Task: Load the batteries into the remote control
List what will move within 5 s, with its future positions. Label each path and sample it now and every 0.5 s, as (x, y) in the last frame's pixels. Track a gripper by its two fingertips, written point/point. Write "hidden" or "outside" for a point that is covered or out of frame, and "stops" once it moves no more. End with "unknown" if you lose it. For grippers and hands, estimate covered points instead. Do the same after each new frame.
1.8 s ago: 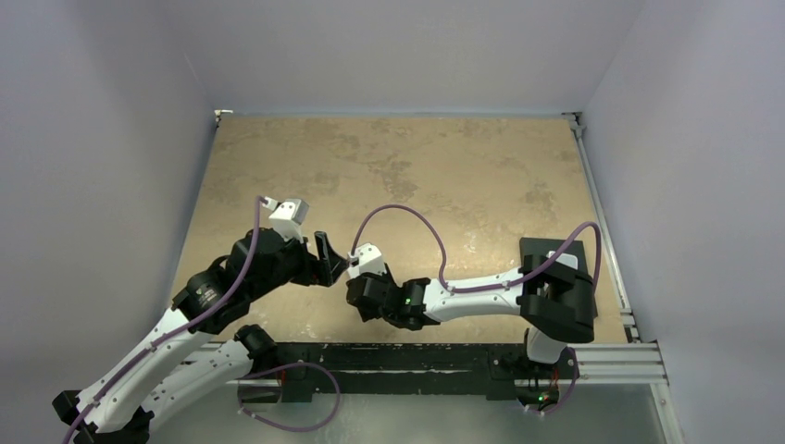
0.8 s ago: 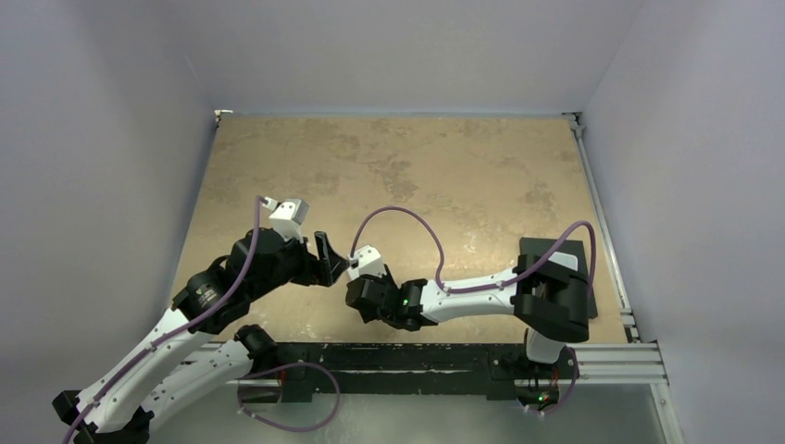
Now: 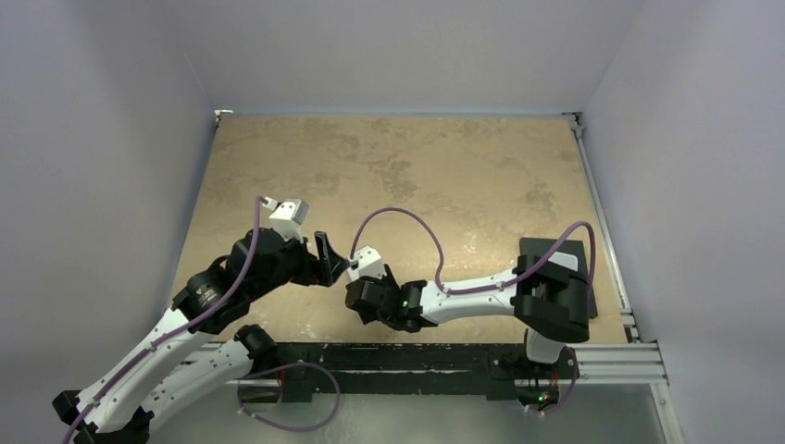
robot's left gripper: (319, 257)/(348, 262) (319, 257)/(348, 262) (319, 257)/(348, 262) (323, 257)/(352, 260) (351, 260)/(364, 261) (377, 261)/(379, 261) (386, 258)/(387, 258) (380, 259)/(381, 259) (375, 260)/(376, 260) (368, 263)/(369, 263) (360, 267)/(361, 267)
robot's right gripper: (363, 304)/(382, 294) (361, 306)/(382, 294) (359, 305)/(381, 292) (361, 300)/(384, 288) (388, 309)/(397, 305) (396, 315)/(396, 315) (391, 318)/(391, 318) (393, 319)/(393, 319) (393, 320)/(393, 320) (394, 320)/(394, 320) (401, 318)/(403, 318)

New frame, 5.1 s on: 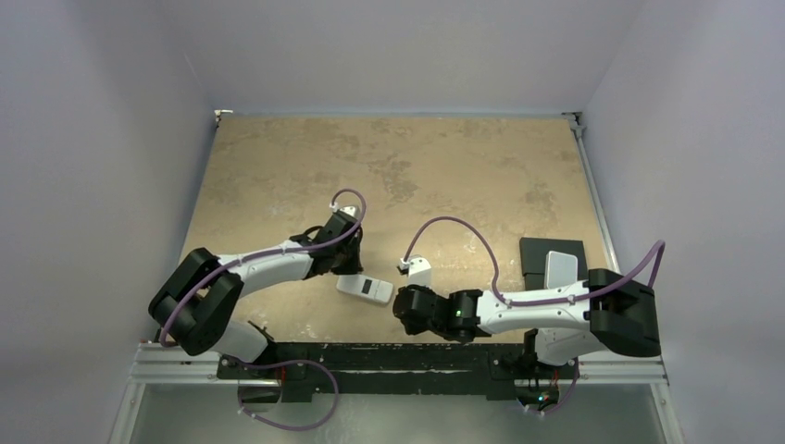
robot's left gripper: (359, 268)/(360, 268) (354, 272)/(355, 272) (349, 272)/(350, 272) (340, 268)/(348, 267) (337, 269)/(346, 268) (336, 271)/(345, 270) (335, 271)/(345, 270) (336, 272)/(345, 271) (335, 274)/(345, 273) (336, 274)/(345, 273) (335, 281)/(345, 280)
robot's right gripper: (402, 318)/(403, 317) (392, 306)/(405, 302) (381, 294)/(402, 289) (375, 282)/(397, 278) (375, 281)/(394, 277) (376, 277)/(392, 274) (380, 279)/(394, 277) stops

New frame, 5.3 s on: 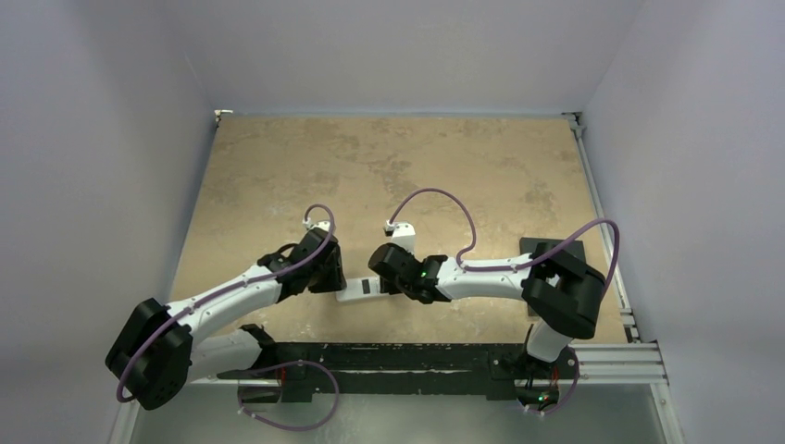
robot's left gripper: (334, 284)/(344, 283) (336, 285)/(346, 284) (337, 285)/(347, 284) (337, 285)/(347, 284) (337, 285)/(347, 284) (337, 284)/(347, 283) (343, 277)/(352, 276) (358, 267)/(367, 267) (359, 258)/(370, 257) (341, 254)/(356, 252) (330, 261)/(347, 259)
robot's right gripper: (382, 280)/(392, 279) (382, 280)/(391, 279) (382, 281)/(391, 280) (380, 282)/(389, 280) (378, 282)/(387, 280) (376, 286)/(390, 282) (377, 292)/(403, 277) (376, 304)/(403, 284) stops

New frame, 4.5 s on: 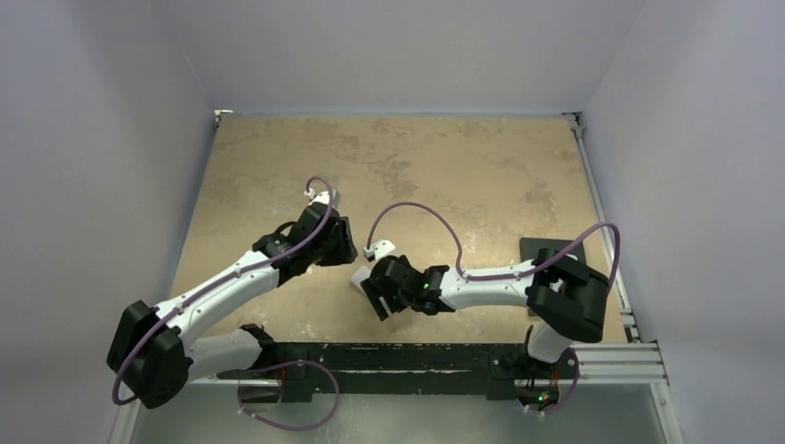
white remote control with red keypad: (374, 289) (374, 289) (375, 286) (387, 272) (390, 266) (387, 262) (384, 257) (380, 256) stops
robot's left gripper: (341, 254)/(355, 253) (330, 261)/(347, 259) (330, 269)/(354, 267) (348, 264)/(370, 260) (364, 257)/(378, 254) (372, 253)/(377, 253) stops
robot's right gripper: (377, 306)/(400, 290) (379, 303)/(397, 290) (381, 301)/(399, 289) (393, 288)/(411, 280) (393, 282)/(407, 277) (394, 278)/(397, 278) (391, 273)/(388, 276) (387, 273)/(386, 274) stops

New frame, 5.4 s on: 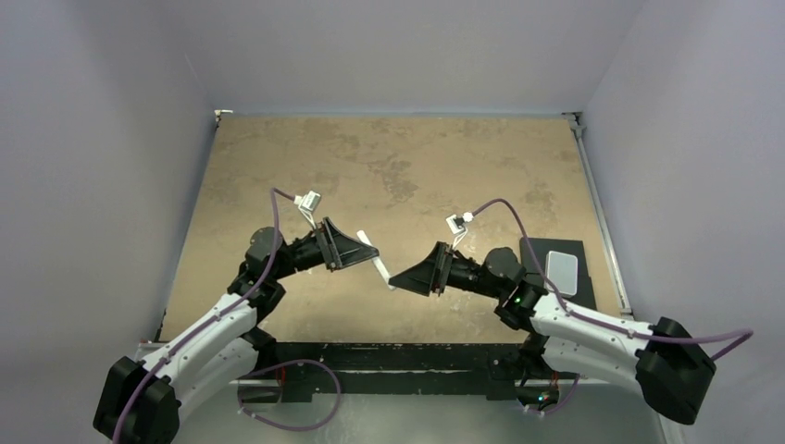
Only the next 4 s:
robot's left gripper: (374, 252)/(377, 250) (370, 251)/(378, 247) (364, 258)/(379, 255) (369, 261)/(387, 259) (371, 263)/(389, 262) (366, 264)/(397, 263) (364, 251)/(399, 250) (356, 233)/(392, 234) (333, 220)/(370, 226)
robot's right gripper: (390, 279)/(396, 277) (400, 275)/(414, 270) (415, 266)/(437, 259) (424, 269)/(451, 263) (425, 269)/(452, 263) (424, 269)/(452, 263) (426, 264)/(456, 259) (438, 248)/(470, 247) (450, 240)/(483, 238)

